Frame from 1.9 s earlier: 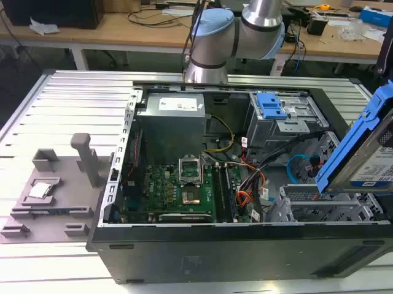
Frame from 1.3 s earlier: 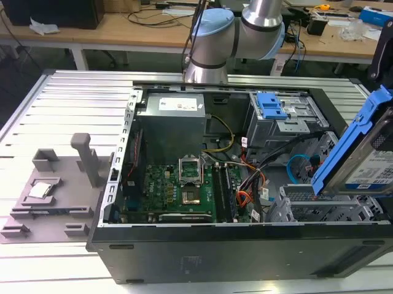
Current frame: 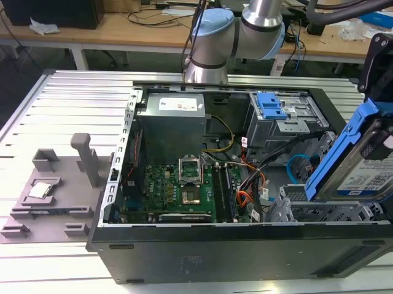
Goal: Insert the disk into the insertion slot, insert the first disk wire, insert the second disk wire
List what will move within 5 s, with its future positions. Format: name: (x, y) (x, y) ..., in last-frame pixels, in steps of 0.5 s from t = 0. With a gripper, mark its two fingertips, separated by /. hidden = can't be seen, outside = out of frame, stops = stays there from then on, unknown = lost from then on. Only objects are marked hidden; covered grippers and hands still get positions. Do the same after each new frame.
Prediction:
hard disk in blue caddy: (372, 154) (370, 157) (367, 159) (365, 160) (362, 160) (354, 156) (348, 155) (344, 158) (341, 163) (338, 167) (335, 170)
gripper: (363, 130)/(376, 145) (361, 132)/(373, 148) (359, 134)/(371, 150) (357, 136)/(368, 152) (354, 137)/(365, 152) (346, 133)/(356, 148) (340, 132)/(350, 146) (336, 135)/(346, 150) (333, 140)/(342, 154) (330, 144)/(339, 158) (328, 148)/(336, 162)

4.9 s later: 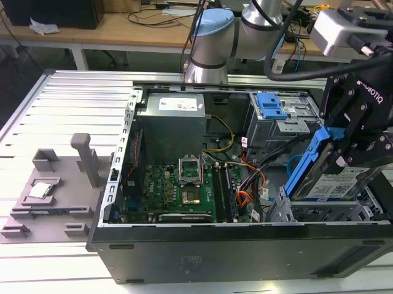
hard disk in blue caddy: (336, 170) (334, 173) (331, 175) (329, 178) (321, 191) (313, 204) (308, 211) stops
gripper: (328, 148)/(337, 162) (326, 150)/(335, 164) (324, 154)/(332, 168) (322, 156)/(330, 170) (320, 159)/(328, 173) (320, 160)/(328, 174) (319, 158)/(329, 176) (322, 165)/(325, 169) (324, 167)/(324, 167) (335, 166)/(335, 167) (338, 168)/(338, 168)

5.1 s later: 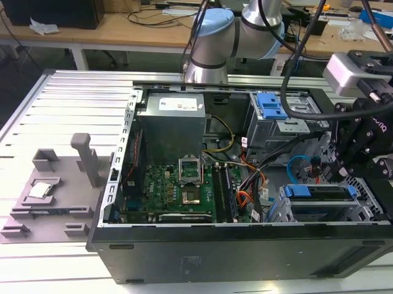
gripper: (338, 168)/(338, 169) (339, 171)/(339, 171) (339, 172)/(340, 173) (340, 172)/(340, 173) (340, 172)/(340, 173) (339, 172)/(340, 173) (336, 166)/(344, 179) (336, 166)/(344, 179) (339, 162)/(347, 176) stops

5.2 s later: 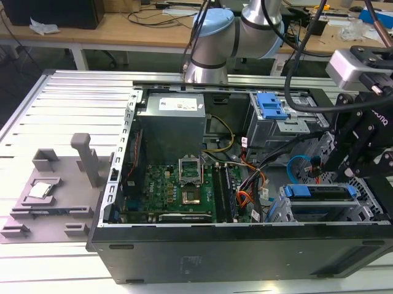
gripper: (336, 158)/(344, 170) (334, 154)/(342, 166) (332, 148)/(339, 160) (329, 152)/(336, 164) (329, 154)/(336, 165) (331, 158)/(333, 162) (331, 158)/(334, 162) (331, 157)/(334, 162) (331, 157)/(335, 165) (333, 162)/(338, 170) (335, 165)/(338, 169)

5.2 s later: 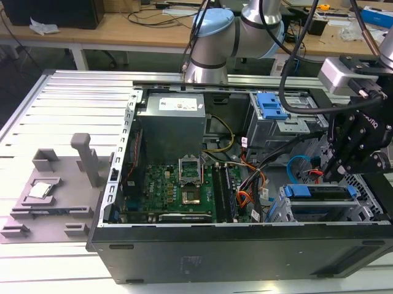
gripper: (335, 165)/(337, 169) (335, 166)/(338, 169) (338, 166)/(340, 169) (343, 165)/(345, 169) (342, 167)/(344, 170) (340, 169)/(343, 173) (339, 171)/(341, 175) stops

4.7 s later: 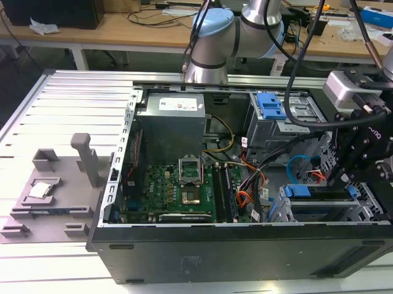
gripper: (338, 172)/(340, 175) (338, 173)/(340, 177) (338, 173)/(340, 177) (338, 174)/(340, 178) (337, 176)/(339, 179) (336, 174)/(340, 181) (339, 170)/(344, 177) (348, 159)/(353, 166) (353, 158)/(353, 158) (355, 155)/(356, 155) (357, 153)/(357, 153)

